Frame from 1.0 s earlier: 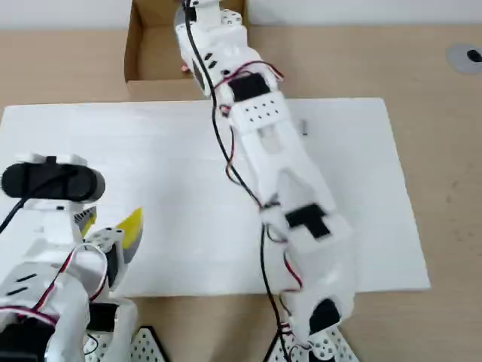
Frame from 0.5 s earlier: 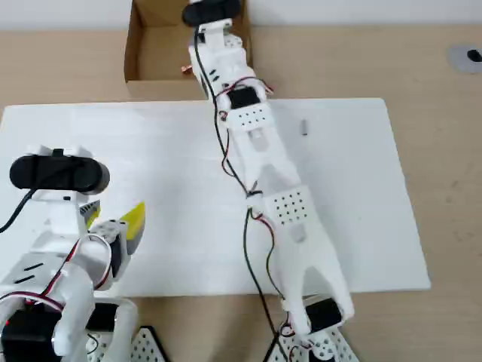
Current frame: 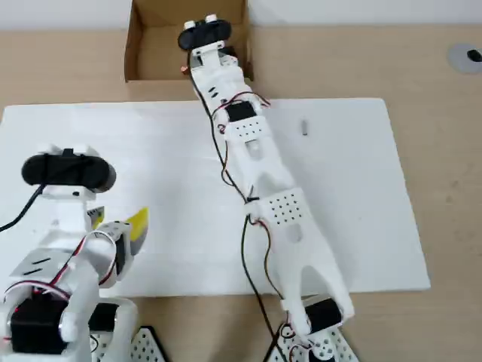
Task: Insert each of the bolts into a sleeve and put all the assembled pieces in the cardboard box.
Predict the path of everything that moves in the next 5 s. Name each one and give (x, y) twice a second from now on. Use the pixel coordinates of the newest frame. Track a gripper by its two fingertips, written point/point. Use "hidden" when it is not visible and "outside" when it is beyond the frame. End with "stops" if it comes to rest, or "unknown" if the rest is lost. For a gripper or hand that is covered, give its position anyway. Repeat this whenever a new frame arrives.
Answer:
left gripper: (103, 211)/(147, 207) (89, 213)/(132, 204) (85, 213)/(99, 208) (87, 215)/(93, 211) (90, 216)/(96, 214) (91, 220)/(97, 218) (89, 228)/(95, 226) (87, 235)/(93, 234) stops
right gripper: (212, 58)/(225, 54) (209, 59)/(229, 52) (212, 69)/(230, 63) (229, 98)/(243, 94) (249, 133)/(260, 129) (264, 166)/(273, 163) (272, 197)/(280, 195) (281, 228)/(288, 226) stops

